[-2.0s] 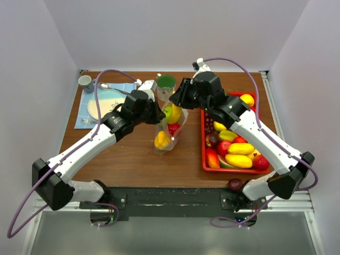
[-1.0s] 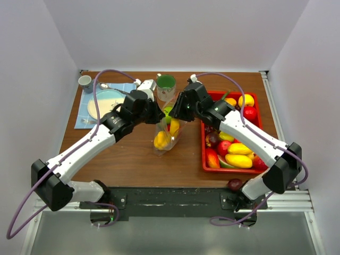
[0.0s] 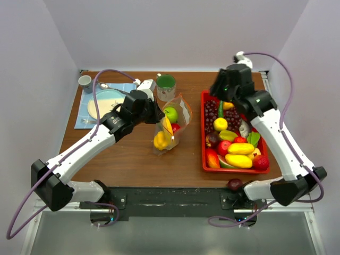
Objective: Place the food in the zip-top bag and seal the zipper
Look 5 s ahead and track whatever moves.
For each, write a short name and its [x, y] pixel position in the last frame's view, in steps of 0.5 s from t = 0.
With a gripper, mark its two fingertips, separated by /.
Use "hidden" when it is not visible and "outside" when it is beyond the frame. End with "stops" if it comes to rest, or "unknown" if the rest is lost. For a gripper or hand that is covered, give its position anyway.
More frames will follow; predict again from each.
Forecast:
long green pepper: [222, 105] [222, 105] [222, 105] [222, 105] [222, 102] [222, 93] [190, 90] [173, 118] [175, 124] stops
robot's right gripper: [210, 89]/[219, 92] [218, 96]/[222, 98] [221, 94]/[226, 96] [222, 95]/[226, 96] [226, 90]/[226, 90] [225, 79]/[226, 79] [189, 74]/[189, 74] [172, 103]/[173, 103] [172, 107]/[184, 108] [218, 105]/[230, 109] [234, 110]/[247, 118]

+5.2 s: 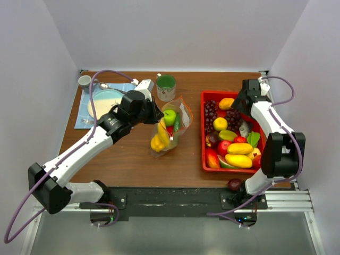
red tomato: hidden [248, 114] [248, 114] [248, 114] [236, 108] [198, 102] [179, 117] [177, 126] [175, 126] [175, 128] [173, 129]
robot's right gripper: [238, 108]/[252, 116] [240, 104]/[257, 110] [243, 106]/[259, 112] [245, 109]/[255, 112] [247, 104]/[259, 109] [188, 95]/[201, 95] [172, 105]/[188, 104] [187, 101]/[208, 100] [235, 101]/[251, 109] [215, 123]/[226, 125] [221, 130]/[233, 132]

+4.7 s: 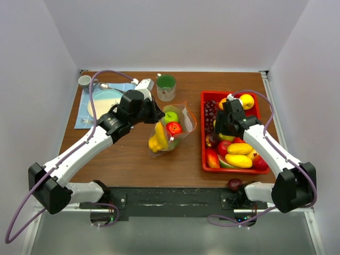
yellow lemon: [220, 124] [220, 124] [220, 124] [220, 124] [220, 124] [221, 124] [223, 122] [226, 115] [196, 114] [178, 116] [179, 117]
robot's right gripper: [217, 131]/[230, 132] [221, 131]/[235, 133] [219, 119]/[234, 122] [215, 121]/[228, 124] [215, 120]/[229, 123] [214, 122]/[228, 125] [218, 119]/[231, 121] [222, 113]/[236, 117] [185, 109]/[200, 108] [170, 115]/[187, 112] [181, 110]/[200, 108]

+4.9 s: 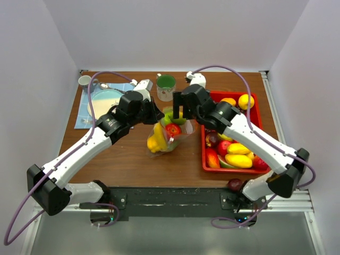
clear zip-top bag: [171, 130] [171, 131] [177, 126] [186, 123] [190, 125] [191, 129] [191, 130] stops
yellow banana: [160, 137] [160, 137] [169, 133] [178, 132] [183, 133] stops
long green pepper: hidden hidden [188, 138] [194, 136] [197, 140] [194, 145] [193, 147] stops
red tomato: [173, 130] [174, 131] [179, 127] [188, 125] [195, 126] [197, 129] [198, 132] stops
yellow lemon: [180, 117] [179, 118] [180, 112] [187, 109] [195, 111] [201, 114] [204, 117] [205, 118] stops
green apple: [169, 119] [169, 120] [175, 117] [183, 114] [189, 115] [194, 116] [196, 116] [196, 117] [196, 118] [194, 119] [193, 120]
yellow bell pepper: [155, 143] [155, 143] [169, 143] [179, 140] [179, 141] [175, 141] stops
robot's left gripper: [164, 115]/[164, 115] [164, 116]/[164, 116] [164, 118]/[164, 118] [180, 119]/[180, 119] [188, 117]/[188, 117] [195, 118]/[195, 118] [199, 122]/[199, 122] [201, 127]/[201, 127] [202, 128]/[202, 128] [201, 129]/[204, 129] [171, 137]/[180, 143]
robot's right gripper: [176, 110]/[195, 108] [190, 119]/[202, 119] [188, 111]/[188, 111] [193, 102]/[193, 102] [197, 104]/[202, 104] [207, 107]/[216, 108] [203, 142]/[209, 143] [200, 146]/[207, 149] [196, 152]/[203, 154] [199, 153]/[200, 153] [198, 151]/[199, 151]

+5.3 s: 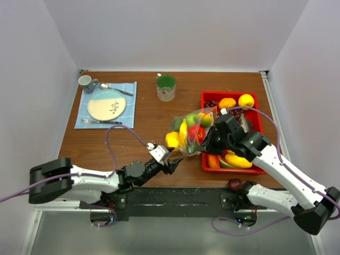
robot's left gripper: [175, 148]/[183, 156] [184, 150]/[191, 159] [193, 151]/[200, 160] [198, 150]/[203, 158] [199, 152]/[202, 156] [201, 152]/[202, 154] [201, 153]/[201, 153] [200, 152]/[203, 155] [201, 152]/[202, 152] [197, 153]/[197, 153] [188, 151]/[188, 151]
robot's right gripper: [199, 150]/[199, 150] [201, 150]/[202, 151] [200, 150]/[201, 150] [201, 150]/[201, 151] [201, 150]/[201, 151] [201, 150]/[202, 151] [201, 150]/[202, 151] [201, 150]/[201, 150] [201, 150]/[201, 150] [198, 147]/[199, 147] [204, 128]/[205, 129]

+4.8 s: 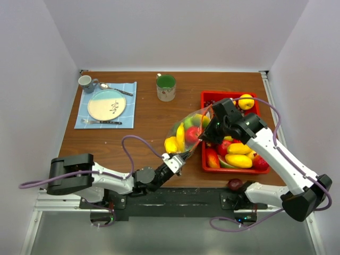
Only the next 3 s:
clear zip-top bag: [188, 132] [188, 134] [183, 132] [181, 129] [183, 127] [187, 136] [188, 138]
yellow banana: [181, 137] [180, 137] [175, 137] [172, 135] [174, 134] [180, 137] [181, 137]
red tomato: [193, 134] [192, 134] [186, 133] [183, 130] [186, 129] [193, 139] [194, 141]
yellow lemon: [202, 121] [200, 120] [193, 118] [189, 116] [188, 114] [199, 123] [200, 125]
green apple: [190, 123] [191, 124] [187, 122] [182, 120] [180, 118] [187, 122] [189, 123]
robot's left gripper: [192, 151]/[192, 151] [184, 150]/[184, 150] [175, 149]/[175, 149] [171, 148]/[171, 148] [179, 141]/[190, 150] [162, 129]/[178, 133] [152, 132]/[170, 134]
robot's right gripper: [201, 137]/[202, 138] [206, 117]/[207, 117] [205, 103]/[206, 104] [198, 100]/[198, 100] [197, 95]/[198, 95] [202, 107]/[220, 111] [218, 113]/[237, 118]

